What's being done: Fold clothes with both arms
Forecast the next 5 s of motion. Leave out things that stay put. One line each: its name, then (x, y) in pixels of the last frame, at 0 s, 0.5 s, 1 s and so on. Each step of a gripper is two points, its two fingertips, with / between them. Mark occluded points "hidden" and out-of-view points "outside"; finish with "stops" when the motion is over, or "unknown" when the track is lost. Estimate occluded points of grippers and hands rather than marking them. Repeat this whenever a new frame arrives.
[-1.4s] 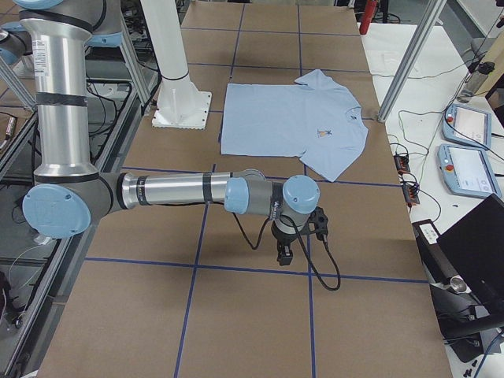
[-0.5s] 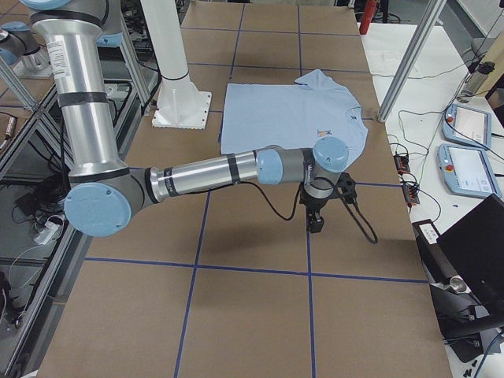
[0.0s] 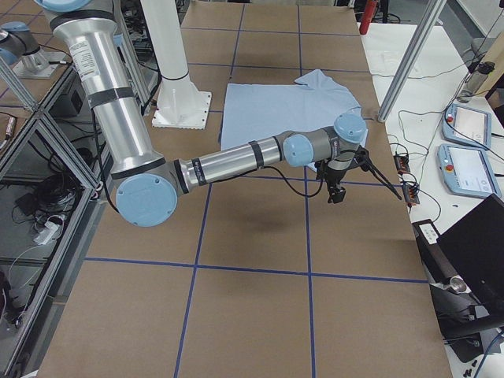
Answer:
robot's left gripper: outside outside outside outside outside outside outside outside outside outside (318, 9)/(316, 16)
robot's right gripper: (323, 179)/(333, 199) (329, 169)/(337, 187) (329, 167)/(337, 183) (328, 170)/(335, 185) (329, 175)/(333, 184) (331, 179)/(331, 179) (332, 168)/(332, 169) (334, 144)/(334, 144) (342, 128)/(342, 128) (340, 123)/(346, 131) (335, 117)/(341, 129)

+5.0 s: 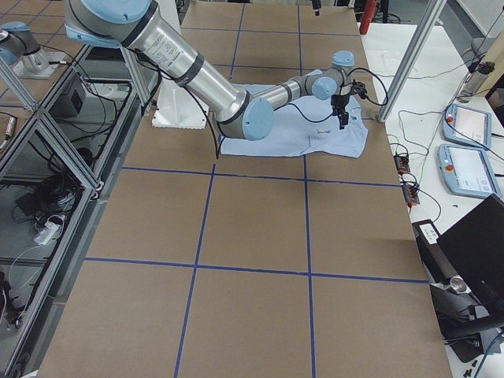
robot's left gripper: (318, 12)/(317, 19) (317, 43)/(319, 50) (317, 62)/(320, 70) (316, 67)/(319, 74) (318, 71)/(319, 73) (321, 72)/(321, 72) (326, 88)/(326, 88) (329, 96)/(331, 99) (327, 92)/(332, 98) (309, 80)/(313, 87) (289, 54)/(289, 62)
robot's right gripper: (334, 116)/(340, 129) (327, 123)/(330, 138) (322, 125)/(323, 141) (321, 124)/(321, 140) (320, 124)/(320, 140) (319, 126)/(319, 141) (318, 126)/(318, 141) (318, 126)/(318, 141) (316, 125)/(316, 140) (296, 127)/(295, 141) (258, 133)/(255, 149)

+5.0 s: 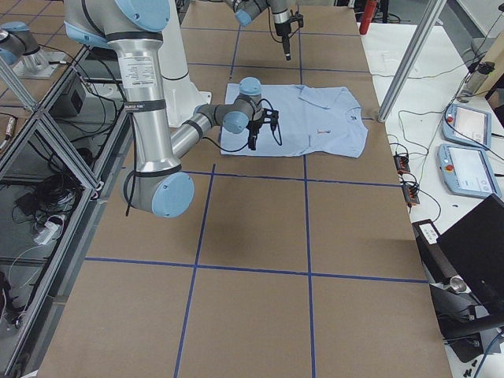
robot's left gripper: (287, 52)/(287, 60) (279, 46)/(279, 53) (279, 46)/(278, 53) (279, 46)/(278, 53) (279, 46)/(278, 53) (279, 46)/(278, 53) (276, 47)/(276, 54) (249, 65)/(252, 72) (231, 78)/(234, 86) (229, 79)/(232, 88) (227, 82)/(230, 91)
robot's right gripper: (255, 134)/(252, 150) (234, 143)/(231, 159) (228, 143)/(225, 158) (227, 143)/(224, 157) (225, 147)/(223, 157) (224, 152)/(223, 154) (225, 148)/(224, 148) (226, 135)/(226, 135) (227, 130)/(227, 131) stops

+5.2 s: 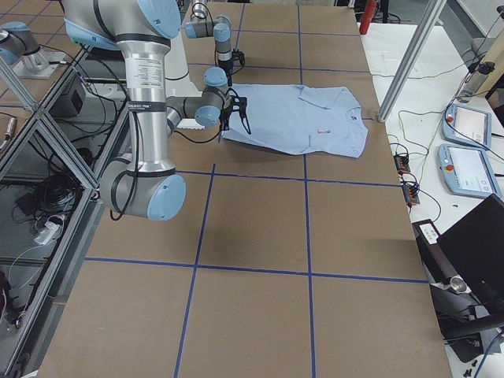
light blue t-shirt: (295, 119) (295, 119) (294, 118) (291, 117) (283, 115) (277, 114) (276, 115) (275, 116) (277, 117) (283, 117) (286, 117)
robot's left gripper: (227, 83)/(229, 91) (227, 85)/(229, 90) (229, 87)/(229, 88) (229, 85)/(229, 85) (223, 72)/(223, 72) (209, 67)/(209, 67) (200, 63)/(200, 63) (218, 63)/(218, 63) (241, 61)/(241, 61) (270, 64)/(270, 64) (293, 71)/(293, 72)
robot's right gripper: (227, 129)/(227, 129) (228, 129)/(228, 129) (228, 129)/(228, 129) (228, 129)/(228, 129) (219, 127)/(219, 128) (196, 121)/(196, 121) (195, 118)/(194, 119) (227, 117)/(227, 117) (259, 118)/(259, 118) (291, 118)/(291, 119) (317, 124)/(317, 124)

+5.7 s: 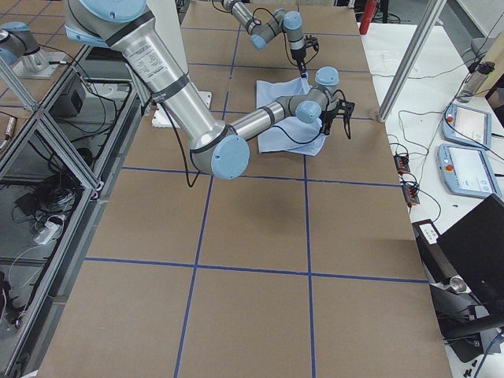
light blue t-shirt: (291, 117) (291, 118) (292, 118) (292, 119) (292, 119) (292, 119) (292, 119) (292, 119) (291, 119) (290, 120) (272, 126)
robot's right gripper: (327, 133)/(327, 134) (327, 138)/(327, 139) (327, 139)/(327, 139) (324, 140)/(324, 141) (323, 139)/(319, 150) (298, 134)/(294, 151) (274, 136)/(270, 152) (267, 140)/(264, 153) (264, 144)/(262, 153) (258, 147)/(257, 147) (231, 147)/(231, 148)

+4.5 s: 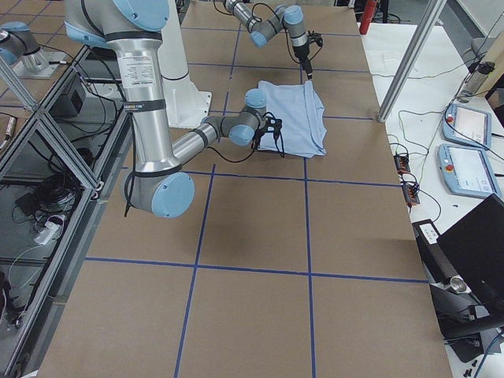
light blue t-shirt: (290, 120) (272, 126) (258, 131) (252, 133) (247, 135) (247, 135) (248, 134) (248, 134) (250, 133) (264, 128) (278, 123)
robot's left gripper: (305, 71)/(309, 79) (304, 70)/(309, 78) (302, 71)/(307, 79) (293, 73)/(297, 81) (264, 82)/(270, 89) (249, 89)/(257, 96) (248, 91)/(255, 97) (251, 94)/(251, 94) (263, 88)/(263, 89) (298, 93)/(298, 93) (327, 91)/(327, 92)
robot's right gripper: (257, 147)/(257, 147) (231, 147)/(231, 148) (200, 144)/(200, 144) (193, 141)/(192, 145) (218, 125)/(214, 142) (230, 124)/(225, 142) (233, 124)/(228, 141) (233, 124)/(228, 141) (234, 124)/(229, 142) (236, 126)/(231, 143) (240, 128)/(234, 145)

